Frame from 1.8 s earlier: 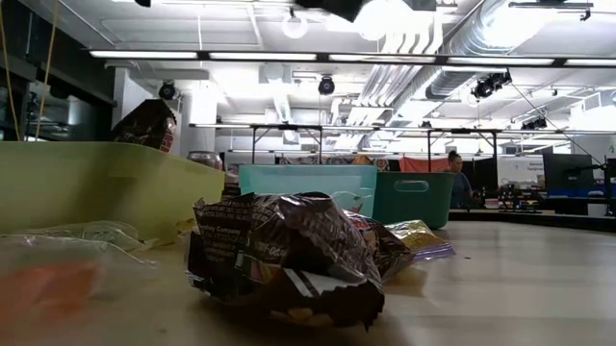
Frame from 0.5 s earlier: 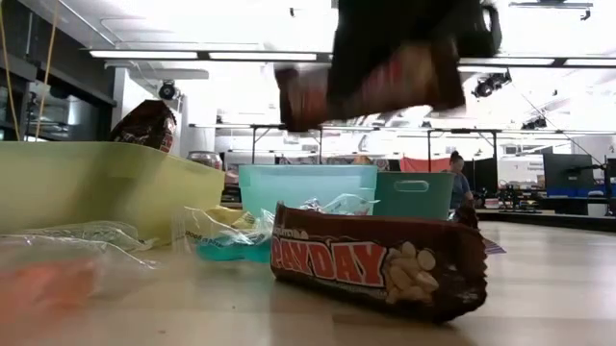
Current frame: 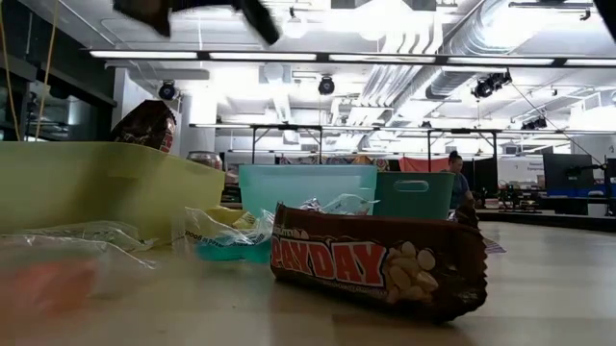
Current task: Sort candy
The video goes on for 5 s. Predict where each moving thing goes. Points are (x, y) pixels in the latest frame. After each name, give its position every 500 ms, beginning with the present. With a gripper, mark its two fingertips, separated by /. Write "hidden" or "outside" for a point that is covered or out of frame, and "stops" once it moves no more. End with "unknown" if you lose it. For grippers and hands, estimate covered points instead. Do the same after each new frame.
brown PayDay candy bar: (377, 261) (377, 261) (377, 261) (377, 261) (377, 261) (371, 207) (355, 71) (288, 38) (210, 31) hidden hidden
robot's left gripper: outside outside outside outside (196, 2)/outside (192, 14)/outside (192, 14)/outside (192, 11)/outside (198, 1)/outside stops
robot's right gripper: (132, 8)/(139, 14) (127, 30)/(161, 67) outside/(236, 18) outside/(369, 41) (416, 31)/(425, 134) (373, 277)/(408, 279) (423, 168)/(426, 178) outside (214, 45)/(215, 45) (177, 36)/(177, 36) (152, 114)/(160, 120)

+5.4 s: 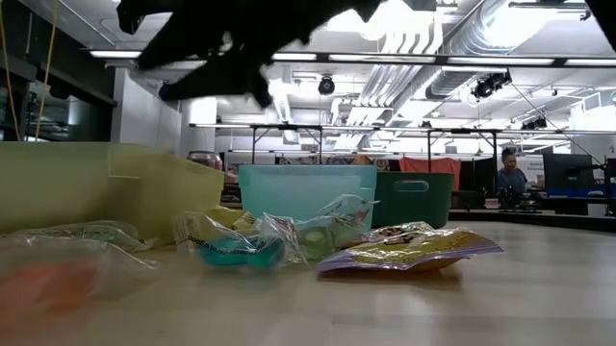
robot's left gripper: (197, 6)/outside (199, 9)/outside (227, 13)/outside (242, 98)/(254, 91) (235, 183)/(248, 186) (219, 178)/(231, 187) (213, 184)/(225, 191) (223, 198)/(235, 202) (220, 219)/(228, 223) (242, 148)/(242, 148) (300, 13)/(300, 12)
robot's right gripper: (143, 65)/(167, 94) outside/(356, 9) (423, 14)/(425, 48) (401, 6)/(406, 38) (398, 12)/(404, 43) (398, 12)/(404, 43) (398, 12)/(404, 43) (398, 12)/(404, 44) (398, 12)/(405, 44) (396, 15)/(403, 46) (391, 9)/(397, 40)

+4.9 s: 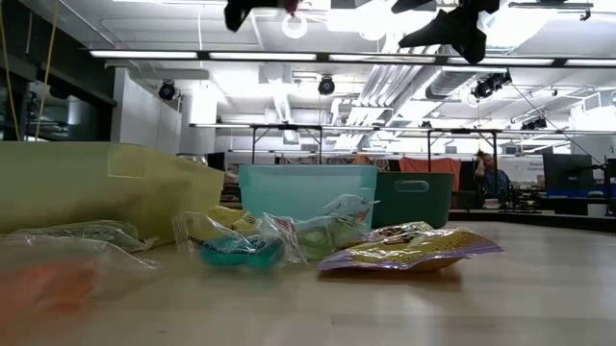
red gummy in clear wrapper: (291, 4) (329, 108) hidden hidden hidden hidden hidden hidden (332, 227) stops
green gummy in clear wrapper: (343, 224) (343, 224) (343, 224) (343, 224) (343, 224) (343, 224) (343, 224) (342, 230) (385, 60) (340, 97) (317, 154)
green gummy in clear wrapper: (320, 238) (320, 238) (320, 238) (320, 238) (320, 238) (320, 238) (320, 238) (321, 240) (396, 73) (353, 123) (338, 190)
yellow and purple candy packet: (411, 250) (411, 250) (411, 250) (411, 250) (411, 250) (411, 250) (411, 250) (411, 250) (435, 252) stops
robot's left gripper: (294, 4)/(295, 3) (323, 117)/(323, 116) (320, 130)/(325, 121) outside outside outside outside stops
robot's right gripper: (392, 13)/(399, 43) outside/(400, 13) outside/(401, 12) outside outside (360, 157)/(376, 167) (340, 193)/(368, 196) (338, 216)/(355, 215) (395, 40)/(395, 41) (360, 10)/(360, 11) (342, 178)/(342, 178)

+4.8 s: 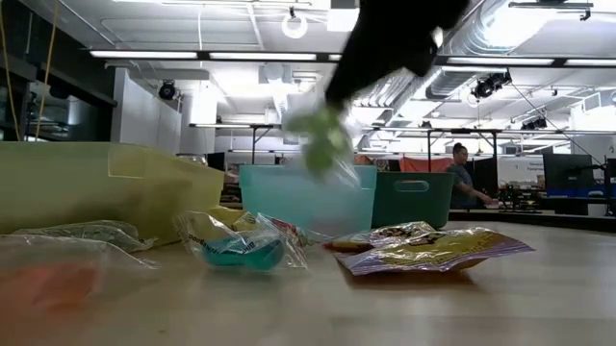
green gummy in clear wrapper: (314, 120) (322, 204) (300, 196) (304, 129) (346, 76) (334, 132) hidden hidden hidden hidden hidden
green gummy in clear wrapper: (327, 154) (355, 245) (336, 250) (327, 254) stops
robot's left gripper: outside outside outside outside outside outside outside (265, 68)/(282, 51) (265, 158)/(279, 154) (261, 203)/(275, 201) (259, 218)/(273, 216)
robot's right gripper: (332, 106)/(332, 106) (337, 187)/(337, 187) (314, 181)/(320, 184) (296, 75)/(297, 76) (369, 68)/(369, 68) (338, 113)/(343, 119) (338, 49)/(348, 76) (366, 16)/(377, 36) (373, 59)/(389, 74) (379, 69)/(395, 83) (381, 71)/(396, 84)

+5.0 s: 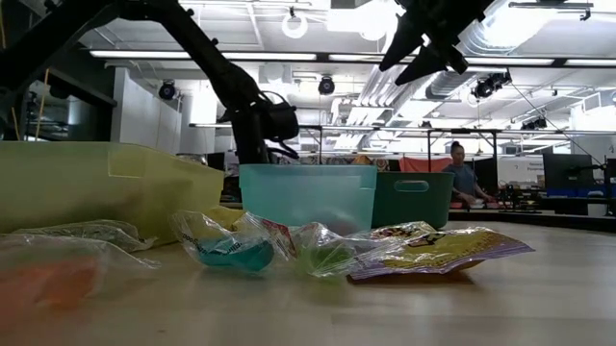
green gummy in clear wrapper: (327, 254) (327, 254) (327, 254) (327, 254) (327, 254) (327, 254) (327, 253) (327, 252) (327, 251) (335, 234) (368, 158)
robot's left gripper: (259, 218)/(273, 216) (292, 147)/(292, 146) (309, 74)/(309, 74) (317, 67)/(317, 67) (311, 78)/(314, 72) (302, 79)/(307, 57) outside outside (260, 8)/outside (257, 16)/outside (257, 16)/outside
robot's right gripper: (381, 71)/(396, 84) (382, 72)/(397, 85) (382, 50)/(397, 67) (397, 27)/(407, 47) (403, 23)/(412, 44) (393, 7)/(403, 33) outside/(363, 16) (300, 8)/(322, 84) (278, 203)/(318, 218) (307, 242)/(319, 241) (340, 125)/(340, 126)

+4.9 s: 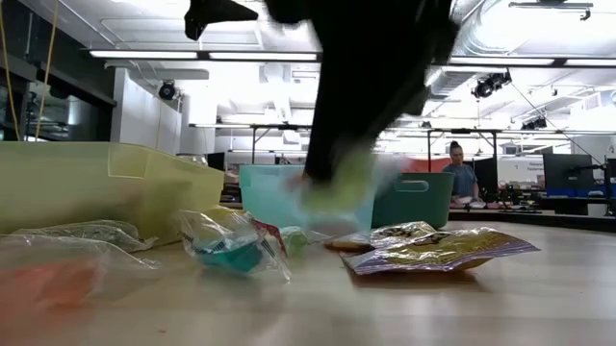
green gummy in clear wrapper: (341, 185) (479, 48) (431, 39) (382, 30) (342, 25) (340, 33) hidden hidden hidden hidden hidden
robot's left gripper: (257, 16)/outside (257, 16)/outside (260, 9)/outside outside outside outside outside (259, 12)/outside (239, 102)/(246, 90) (241, 185)/(244, 177) (238, 210)/(241, 203)
robot's right gripper: (319, 182)/(319, 182) (474, 52)/(474, 52) (457, 59)/(457, 59) outside (335, 23)/(335, 23) (334, 29)/(335, 30) (332, 28)/(340, 56) outside/(359, 5) outside/(362, 14) outside/(365, 22) outside/(367, 21)

